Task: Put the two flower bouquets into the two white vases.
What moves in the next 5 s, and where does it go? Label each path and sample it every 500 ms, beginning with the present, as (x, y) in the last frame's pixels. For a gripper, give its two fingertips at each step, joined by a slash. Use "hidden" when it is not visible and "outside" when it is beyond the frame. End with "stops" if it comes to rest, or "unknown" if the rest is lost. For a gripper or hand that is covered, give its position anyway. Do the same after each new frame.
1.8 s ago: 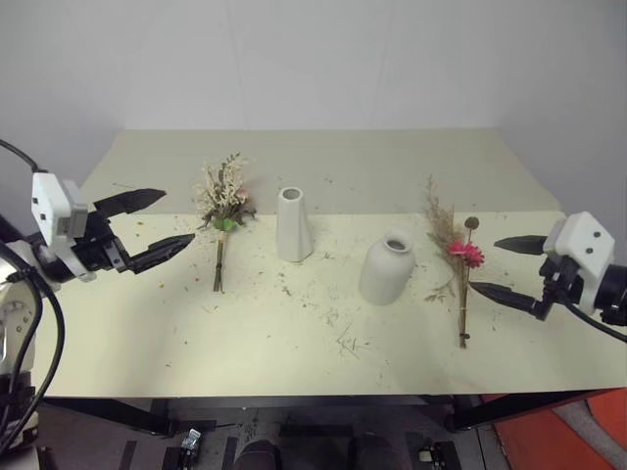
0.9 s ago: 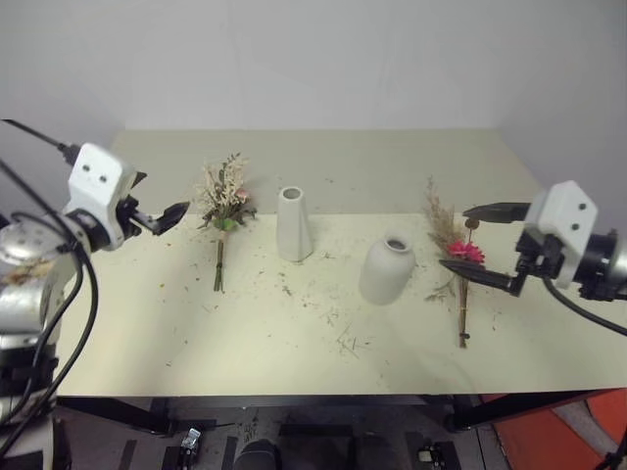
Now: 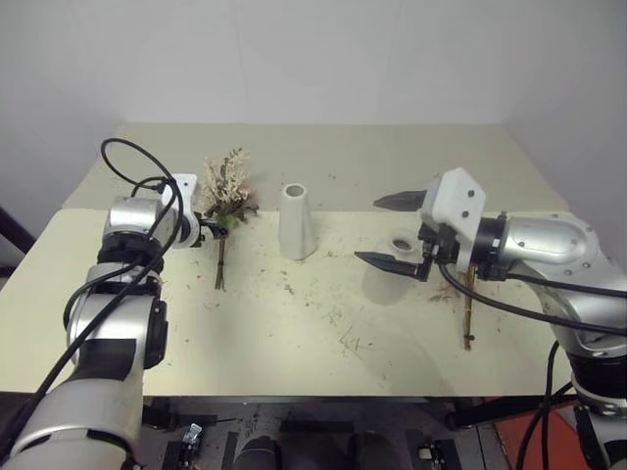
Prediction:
pink rose and cream flower bouquet: (223, 211) (223, 211) (220, 182) (209, 109) (212, 56) (221, 37) (233, 49) (240, 57) (242, 59) (245, 61) (255, 61)
left gripper: (196, 215)/(228, 233) (212, 227)/(242, 241) (212, 209)/(229, 217) (212, 154)/(222, 157) (232, 86)/(239, 85) (248, 62)/(254, 59) (259, 80)/(265, 78) (264, 95)/(271, 93) (266, 97)/(273, 95) (269, 98)/(275, 96) (277, 100)/(284, 99)
right gripper: (373, 204)/(354, 253) (379, 211)/(360, 258) (383, 212)/(363, 259) (388, 217)/(367, 261) (398, 227)/(374, 270) (409, 233)/(379, 274) (414, 233)/(382, 274) (416, 233)/(384, 273) (417, 235)/(385, 273) (417, 238)/(385, 275) (417, 241)/(385, 277)

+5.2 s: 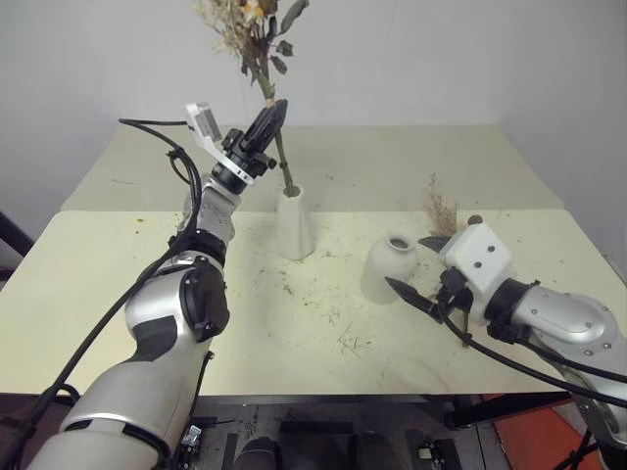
pink rose and cream flower bouquet: (259, 61) (238, 56) (254, 67) (237, 66) (249, 69) (264, 77) (277, 85) (277, 98) (249, 116) (292, 129) (292, 129)
left gripper: (280, 101)/(287, 100) (263, 93)/(268, 90) (278, 105)/(284, 104) (266, 102)/(272, 101) (273, 107)/(279, 106) (281, 117)/(291, 117) (285, 128)/(302, 128) (278, 140)/(312, 156) (273, 164)/(306, 186) (245, 162)/(265, 189) (228, 195)/(234, 242)
right gripper: (417, 241)/(385, 277) (417, 245)/(384, 280) (423, 249)/(390, 284) (422, 250)/(388, 286) (421, 251)/(388, 287) (422, 251)/(388, 286) (420, 250)/(387, 284) (419, 250)/(386, 283) (416, 247)/(384, 282) (419, 251)/(387, 284) (524, 255)/(481, 276)

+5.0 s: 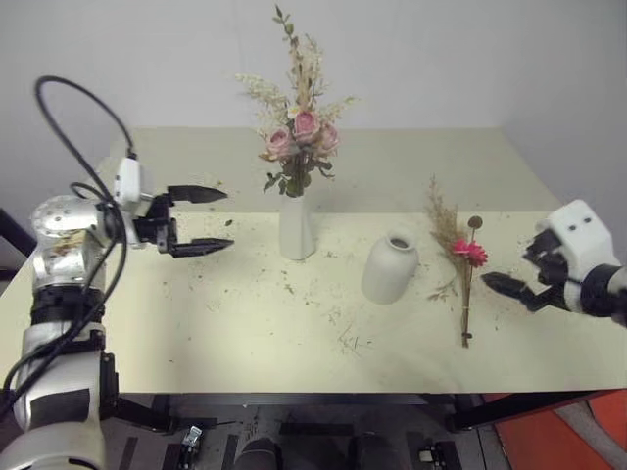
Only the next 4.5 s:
magenta daisy and dried grass bouquet: (456, 258) (456, 258) (454, 254) (473, 191) (524, 64) (470, 91) (438, 116) (423, 142) (413, 156) (411, 163)
left gripper: (228, 195)/(234, 242) (265, 228)/(265, 277) (273, 233)/(274, 282) (275, 231)/(278, 280) (276, 222)/(278, 272) (275, 222)/(277, 272) (274, 220)/(276, 270) (274, 217)/(276, 267) (274, 214)/(277, 264) (257, 213)/(264, 262)
right gripper: (524, 255)/(481, 276) (486, 239)/(455, 283) (466, 245)/(449, 279) (491, 199)/(485, 208) (492, 100)/(484, 104) (441, 147)/(433, 150) (418, 173)/(407, 174) (421, 194)/(396, 197) (444, 223)/(406, 240) (497, 233)/(456, 269)

